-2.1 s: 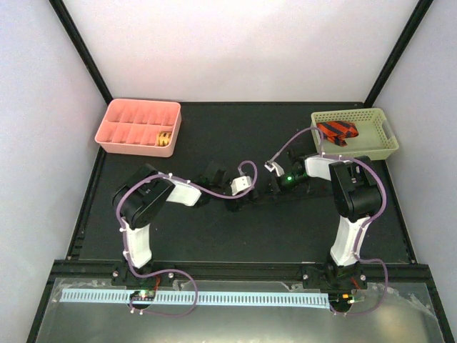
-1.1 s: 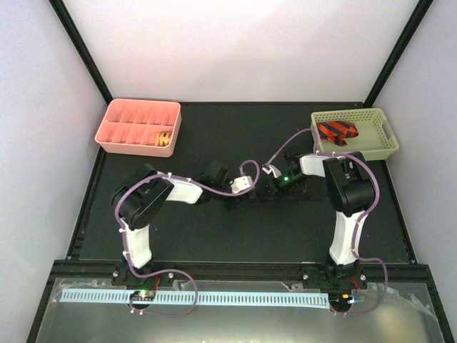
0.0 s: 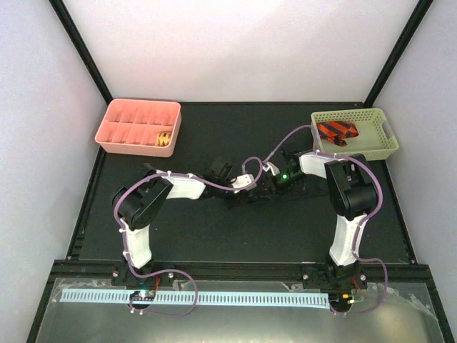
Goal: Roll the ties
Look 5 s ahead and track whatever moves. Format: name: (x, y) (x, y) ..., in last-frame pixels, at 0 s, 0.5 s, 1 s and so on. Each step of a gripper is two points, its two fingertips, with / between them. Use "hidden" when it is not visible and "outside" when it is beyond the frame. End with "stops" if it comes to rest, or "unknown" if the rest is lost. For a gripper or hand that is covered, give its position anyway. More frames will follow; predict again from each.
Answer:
right gripper: (266, 190)/(270, 195) (266, 190)/(270, 195) (265, 190)/(269, 195) (266, 191)/(270, 196) (266, 191)/(270, 196) (266, 191)/(270, 195) (281, 185)/(285, 190) (294, 182)/(299, 187) (286, 185)/(291, 191) (271, 185)/(277, 192) (264, 188)/(270, 195)

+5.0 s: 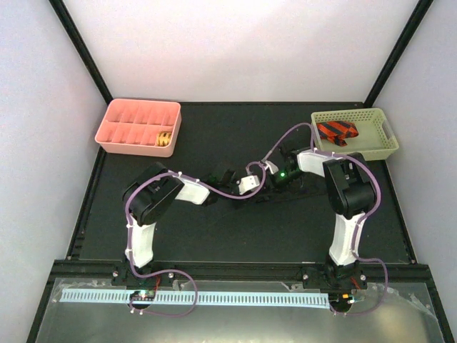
right gripper: (264, 189)/(270, 195) (264, 189)/(268, 195) (265, 189)/(269, 195) (266, 189)/(270, 195) (267, 189)/(271, 195) (268, 189)/(273, 195) (270, 187)/(275, 194) (269, 188)/(274, 194) (268, 189)/(274, 195) (272, 189)/(276, 194) (273, 190)/(277, 195)

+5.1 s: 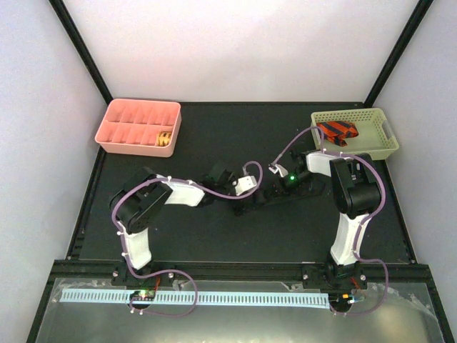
left gripper: (260, 192)/(256, 205) (252, 183)/(254, 186) (260, 194)/(260, 203) (263, 194)/(263, 207) (266, 194)/(265, 204) (266, 194)/(265, 203) (266, 194)/(264, 203) (264, 193)/(261, 204) (258, 194)/(257, 207) (264, 194)/(266, 205) (265, 194)/(265, 203)

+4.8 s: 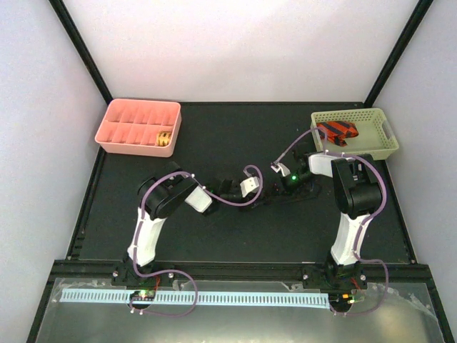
black tie: (288, 193) (286, 194) (285, 194) (285, 194) (285, 194) (285, 194) (283, 196) (281, 198) stops
left gripper: (267, 194)/(268, 203) (262, 195)/(261, 203) (263, 195)/(261, 204) (264, 195)/(263, 203) (266, 195)/(265, 203) (268, 194)/(267, 203) (265, 195)/(264, 204) (262, 196)/(260, 206) (259, 196)/(257, 207) (263, 197)/(262, 206) (265, 197)/(265, 206)

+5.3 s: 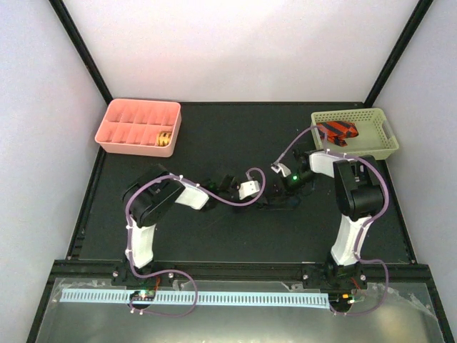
black tie: (279, 201) (281, 201) (281, 201) (280, 201) (270, 195) stops
left gripper: (264, 198)/(262, 207) (265, 199)/(263, 207) (265, 197)/(263, 207) (261, 198)/(259, 209) (247, 196)/(244, 208) (252, 195)/(250, 207) (257, 195)/(255, 206) (260, 195)/(258, 205) (260, 196)/(258, 204) (254, 196)/(253, 207) (256, 196)/(256, 208)
right gripper: (275, 191)/(281, 197) (273, 191)/(279, 198) (273, 192)/(278, 197) (279, 193)/(284, 198) (267, 189)/(272, 194) (266, 189)/(271, 194) (265, 189)/(271, 194) (265, 189)/(271, 195) (266, 190)/(271, 196) stops

